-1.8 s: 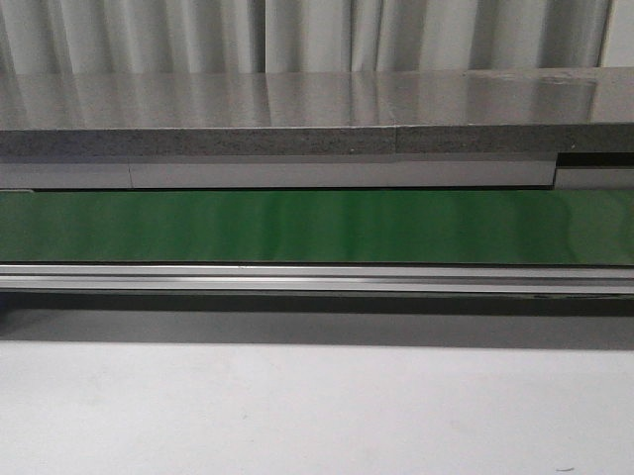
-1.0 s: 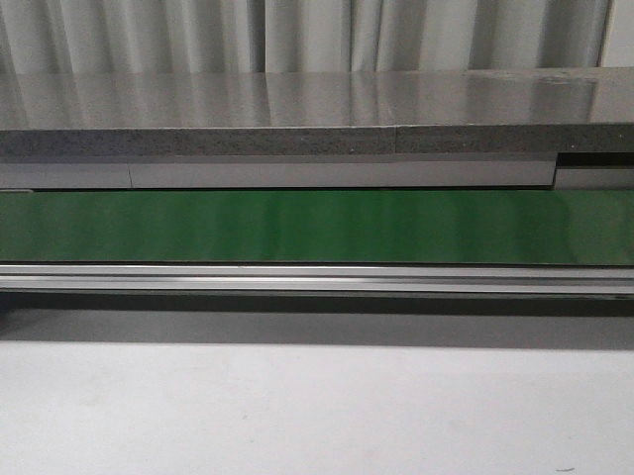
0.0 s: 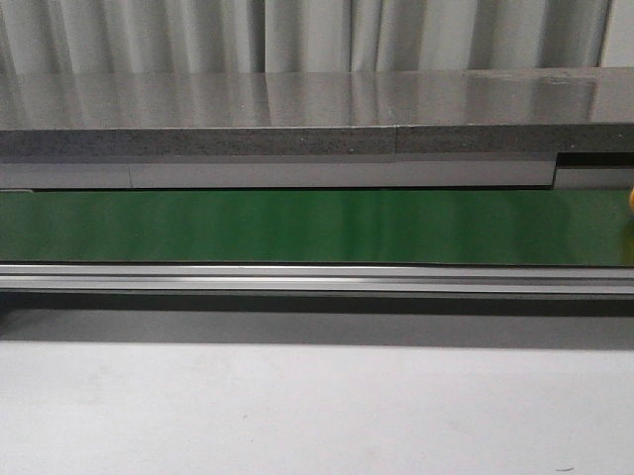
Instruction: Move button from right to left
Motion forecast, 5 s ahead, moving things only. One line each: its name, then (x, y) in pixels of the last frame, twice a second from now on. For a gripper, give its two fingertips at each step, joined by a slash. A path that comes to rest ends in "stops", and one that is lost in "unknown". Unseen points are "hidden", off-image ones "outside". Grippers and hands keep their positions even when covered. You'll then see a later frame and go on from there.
black push button with yellow cap: (632, 202) (620, 205) (585, 208) (550, 211) (510, 213) (462, 213) (414, 213) (368, 213) (325, 213) (281, 213) (239, 213)

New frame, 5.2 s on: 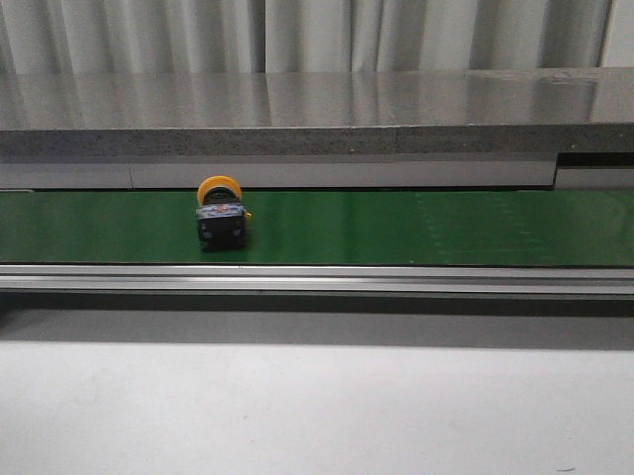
black push button with yellow cap: (222, 213) (178, 213) (134, 213) (94, 213) (75, 208) hidden hidden hidden hidden hidden hidden
black gripper: outside outside (57, 190)/(152, 172) (47, 222)/(135, 212) (46, 227)/(111, 223) outside outside outside outside outside outside

